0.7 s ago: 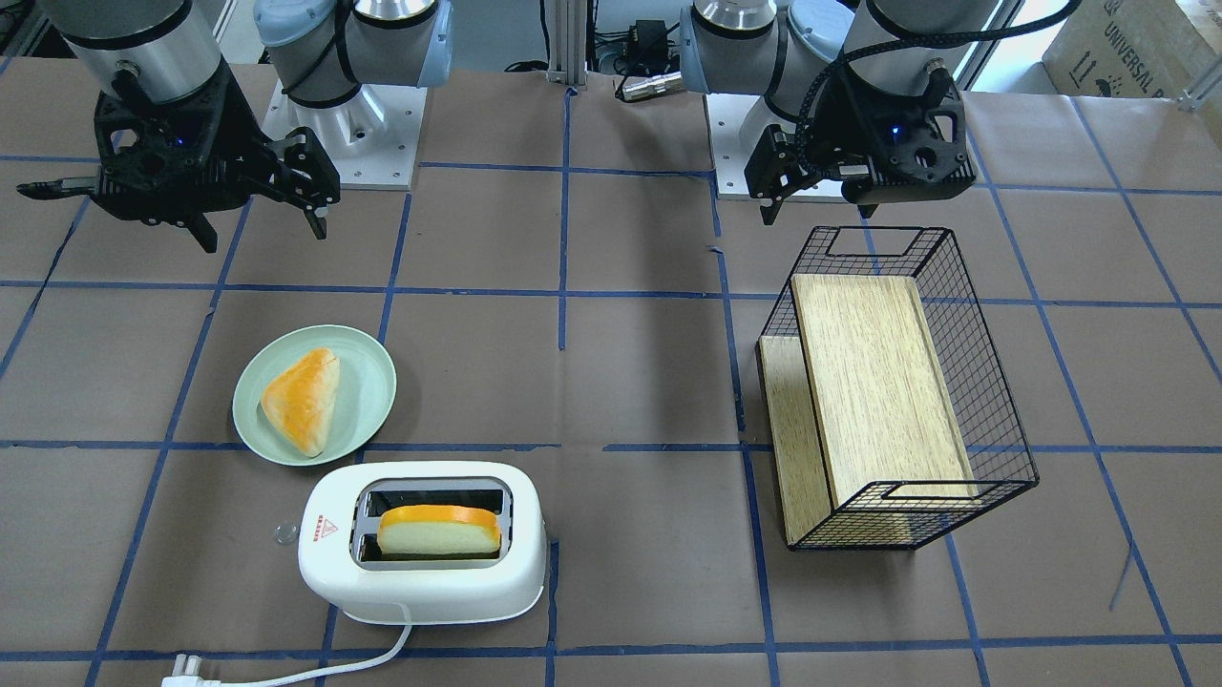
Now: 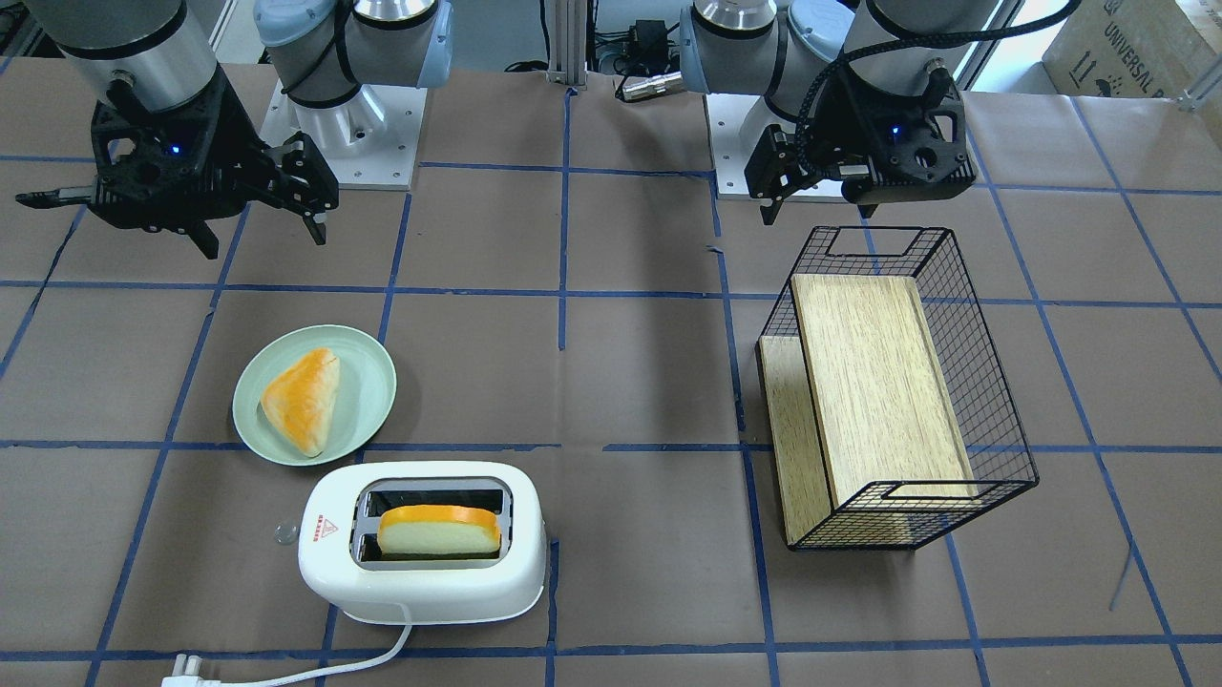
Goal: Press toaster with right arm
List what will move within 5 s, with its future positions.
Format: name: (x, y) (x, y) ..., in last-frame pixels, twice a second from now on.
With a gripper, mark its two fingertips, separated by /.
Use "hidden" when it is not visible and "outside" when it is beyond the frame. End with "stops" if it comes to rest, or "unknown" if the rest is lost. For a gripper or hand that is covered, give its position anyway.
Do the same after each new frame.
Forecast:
left gripper: (321, 242)/(214, 258) (264, 314)/(207, 324) (209, 385)/(202, 391) (242, 441)/(234, 449) (263, 485)/(256, 495) (263, 510)/(256, 521) (274, 516)/(268, 527) (286, 521)/(280, 530) (291, 529)/(285, 538) (295, 538)/(289, 548) (293, 547)/(283, 559)

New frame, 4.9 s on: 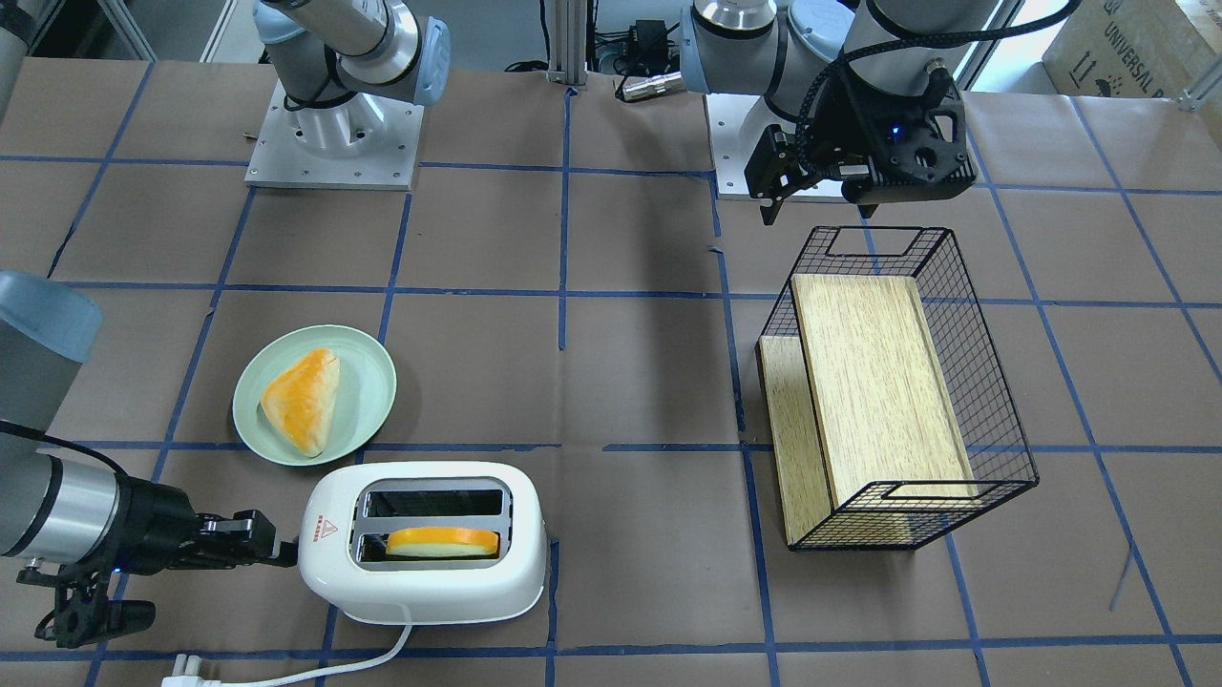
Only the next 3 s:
toaster lever knob: (294, 553) (290, 544) (286, 535) stops
left gripper: (298, 550)/(292, 561) (268, 535)/(236, 547) (237, 519)/(179, 532) (229, 470)/(150, 482) (244, 383)/(153, 392) (260, 295)/(157, 301) (269, 240)/(158, 244)

